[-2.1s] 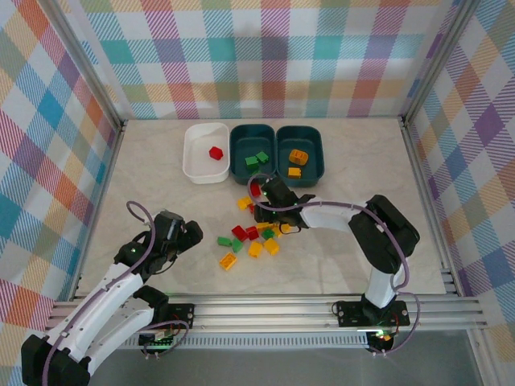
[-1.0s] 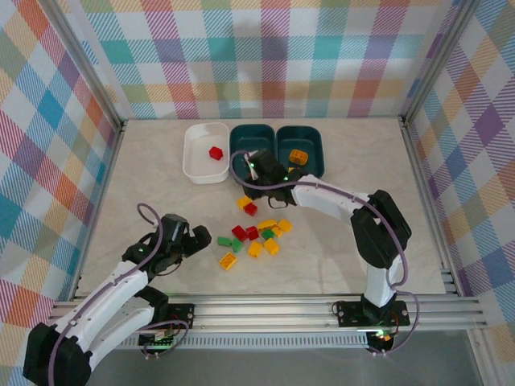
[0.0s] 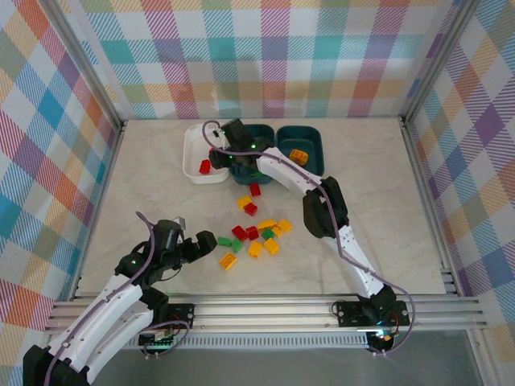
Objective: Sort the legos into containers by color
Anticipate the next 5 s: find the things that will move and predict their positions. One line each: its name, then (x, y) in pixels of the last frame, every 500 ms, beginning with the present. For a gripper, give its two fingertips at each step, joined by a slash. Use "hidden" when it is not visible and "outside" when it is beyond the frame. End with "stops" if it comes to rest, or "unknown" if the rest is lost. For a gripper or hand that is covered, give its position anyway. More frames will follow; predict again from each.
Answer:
narrow green lego brick: (224, 241) (224, 241) (224, 241) (224, 241) hidden hidden hidden hidden (268, 162) stops
robot's left gripper: (190, 252)/(213, 240) (201, 243)/(221, 240) (206, 242)/(228, 232) (218, 249)/(226, 230) (219, 246)/(224, 235) (223, 233)/(225, 230) (243, 151)/(245, 148) (259, 154)/(264, 152) (242, 156)/(264, 150) (206, 204)/(232, 192) (195, 236)/(220, 223)
robot's right gripper: (214, 160)/(225, 155) (249, 178)/(262, 174) (277, 206)/(290, 202) (280, 205)/(294, 202) (288, 202)/(301, 200) (292, 199)/(305, 198) (310, 193)/(330, 198) (309, 194)/(330, 199) (307, 193)/(328, 198) (297, 199)/(317, 202) (281, 226)/(301, 222)

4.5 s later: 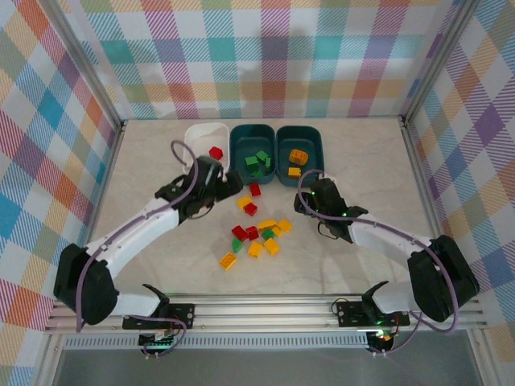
square yellow lego brick: (271, 246) (271, 246) (271, 246) hidden hidden hidden hidden hidden (311, 168) stops
robot's left gripper: (209, 193)/(235, 181) (195, 236)/(220, 222) (196, 237)/(220, 224) (188, 236)/(212, 222) (186, 241)/(210, 227) (191, 245)/(215, 231) (200, 245)/(225, 236) (213, 237)/(237, 234) (242, 209)/(264, 211) (241, 212)/(262, 214) (250, 204)/(267, 205)
robot's right gripper: (300, 199)/(320, 202) (281, 220)/(302, 217) (268, 261)/(286, 251) (269, 255)/(280, 247) (269, 249)/(276, 244) (295, 179)/(303, 178) (298, 161)/(311, 161) (291, 184)/(308, 183) (307, 201)/(325, 202) stops

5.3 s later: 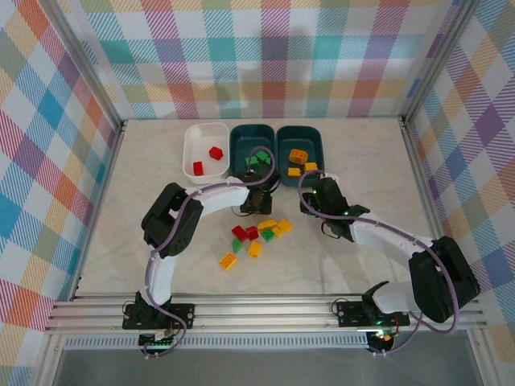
robot's left gripper: (251, 207)/(264, 208) (254, 206)/(265, 207) (254, 201)/(265, 202) (211, 153)/(222, 149) (206, 155)/(219, 150) (199, 176)/(218, 167) (188, 234)/(212, 220) (186, 230)/(210, 215) stops
robot's right gripper: (306, 199)/(325, 200) (305, 199)/(323, 201) (305, 199)/(323, 201) (305, 199)/(322, 200) (302, 199)/(319, 200) (288, 206)/(306, 205) (256, 222)/(277, 216) (257, 223)/(275, 217) stops

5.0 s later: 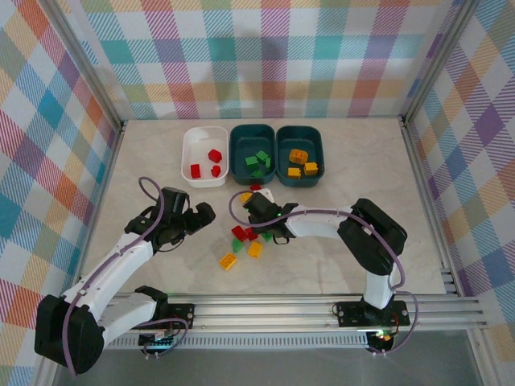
green lego brick: (237, 244) (237, 244) (237, 244) (237, 244) (238, 245) (243, 247) hidden hidden hidden (257, 166) (257, 167)
square yellow lego brick: (255, 249) (255, 249) (255, 249) (255, 249) (255, 249) (256, 249) (264, 256) stops
robot's left gripper: (186, 230)/(209, 215) (188, 238)/(211, 224) (203, 244)/(227, 235) (219, 247)/(239, 240) (232, 235)/(249, 231) (237, 240)/(249, 240) (235, 244)/(250, 244) (237, 245)/(246, 245) (240, 196)/(249, 195) (249, 159)/(266, 157) (235, 192)/(256, 192)
robot's right gripper: (257, 221)/(272, 216) (267, 185)/(283, 183) (292, 150)/(311, 152) (292, 160)/(314, 161) (304, 199)/(325, 200) (302, 196)/(322, 198) stops

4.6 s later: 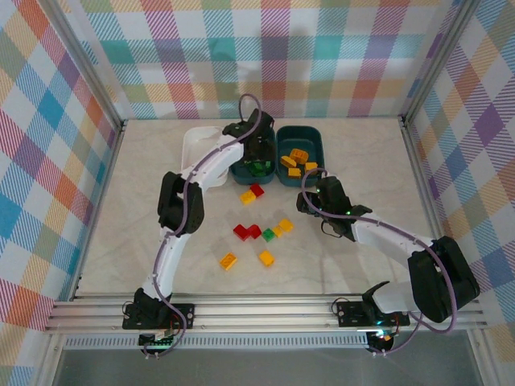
red lego brick: (241, 232) (241, 232) (241, 232) (240, 231) (237, 229) (227, 212) (208, 173) (203, 164) stops
robot's left gripper: (248, 158)/(268, 156) (228, 215)/(247, 216) (232, 224)/(250, 226) (230, 235)/(250, 231) (235, 235)/(244, 232) (213, 190)/(220, 186) (200, 162)/(213, 154) (215, 192)/(239, 188) (213, 252)/(235, 259) (222, 256)/(234, 262) (256, 221)/(263, 224)

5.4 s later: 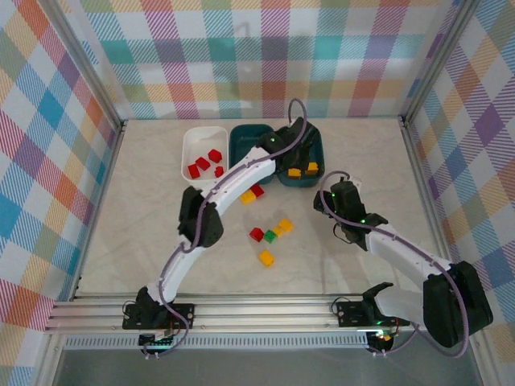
square yellow lego brick: (266, 258) (266, 258) (266, 258) hidden hidden (303, 162) stops
robot's left gripper: (293, 156)/(299, 158) (284, 153)/(305, 154) (202, 205)/(227, 193) (194, 246)/(215, 230) (201, 252)/(223, 237) (226, 241)/(250, 229) (187, 233)/(205, 210) (184, 246)/(202, 224) (180, 247)/(198, 225) (183, 263)/(201, 241) (185, 261)/(203, 239)
robot's right gripper: (321, 196)/(341, 203) (315, 195)/(335, 200) (267, 253)/(286, 242) (263, 260)/(271, 254) (279, 180)/(288, 178) (290, 160)/(307, 159) (248, 220)/(263, 209) (248, 239)/(259, 230) (244, 226)/(251, 221) (213, 164)/(220, 161) (211, 166)/(227, 156)

